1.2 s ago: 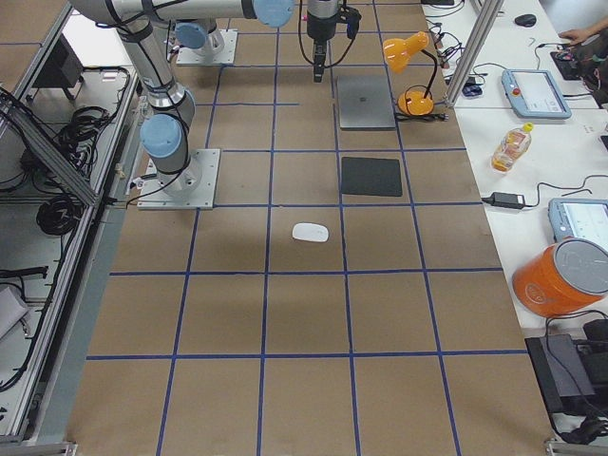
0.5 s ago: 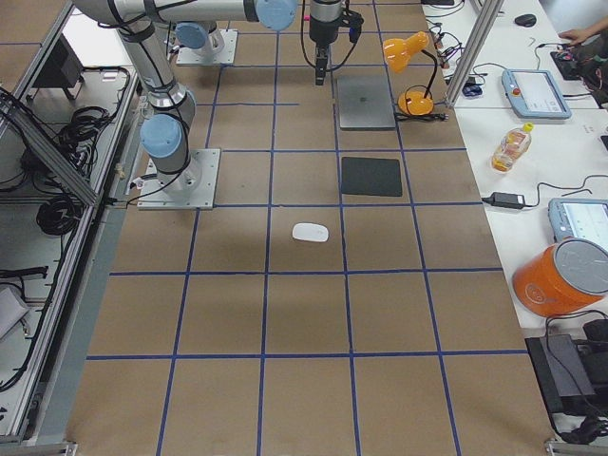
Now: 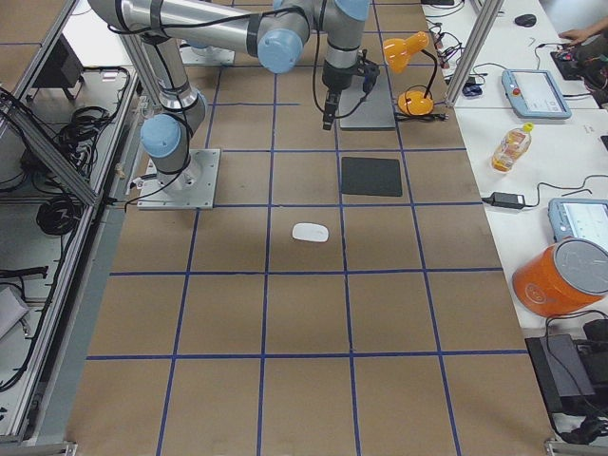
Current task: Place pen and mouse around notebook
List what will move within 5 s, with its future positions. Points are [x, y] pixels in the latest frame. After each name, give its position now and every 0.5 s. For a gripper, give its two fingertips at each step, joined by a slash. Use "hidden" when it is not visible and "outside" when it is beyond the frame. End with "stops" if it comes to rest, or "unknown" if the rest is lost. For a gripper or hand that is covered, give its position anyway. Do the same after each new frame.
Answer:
pink pen: hidden [315, 18] [315, 18] [315, 18] [317, 16] [318, 14] [319, 21] [320, 33] [310, 58] [305, 83] [306, 93]
left gripper: [327, 129]/[328, 122] [329, 192]/[330, 183] [323, 217]/[323, 207] [315, 238]/[316, 227] [314, 240]/[315, 229] [312, 243]/[313, 231] [311, 245]/[312, 232] [310, 246]/[311, 233] [306, 247]/[308, 233] [306, 246]/[308, 232] [313, 242]/[314, 229]
right gripper: outside [329, 12]/[329, 8] [323, 16]/[323, 11] [316, 20]/[316, 15] [318, 18]/[318, 14] [319, 16]/[319, 12] [320, 22]/[321, 18] [320, 34]/[323, 31] [311, 56]/[315, 54] [304, 78]/[309, 79] [305, 75]/[314, 78]

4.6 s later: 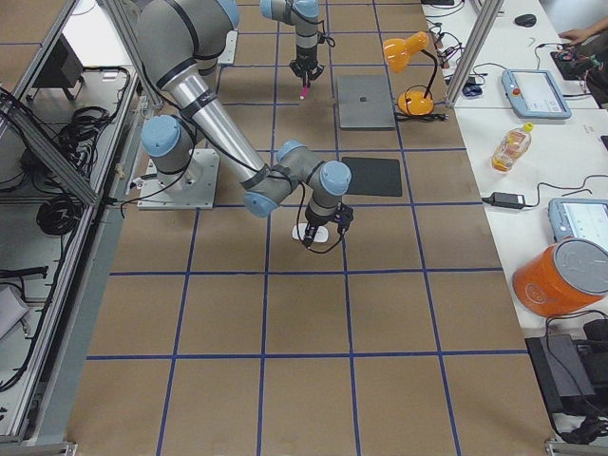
white computer mouse: [311, 233] [319, 229] [327, 226] [338, 218] [358, 199] [378, 180] [383, 172] [378, 171] stops
pink pen: [304, 89] [306, 94] [309, 99] [311, 103] hidden hidden hidden hidden hidden hidden [311, 103]
left gripper: [306, 246]/[308, 232] [315, 241]/[316, 228] [323, 236]/[325, 223] [335, 227]/[336, 215] [356, 208]/[356, 196] [376, 188]/[376, 176] [382, 180]/[382, 168] [376, 175]/[376, 163] [368, 152]/[368, 142] [361, 130]/[361, 122] [349, 111]/[349, 103]
right gripper: [303, 84]/[308, 85] [306, 73]/[317, 75] [309, 62]/[325, 66] [311, 54]/[332, 60] outside outside outside outside outside outside outside

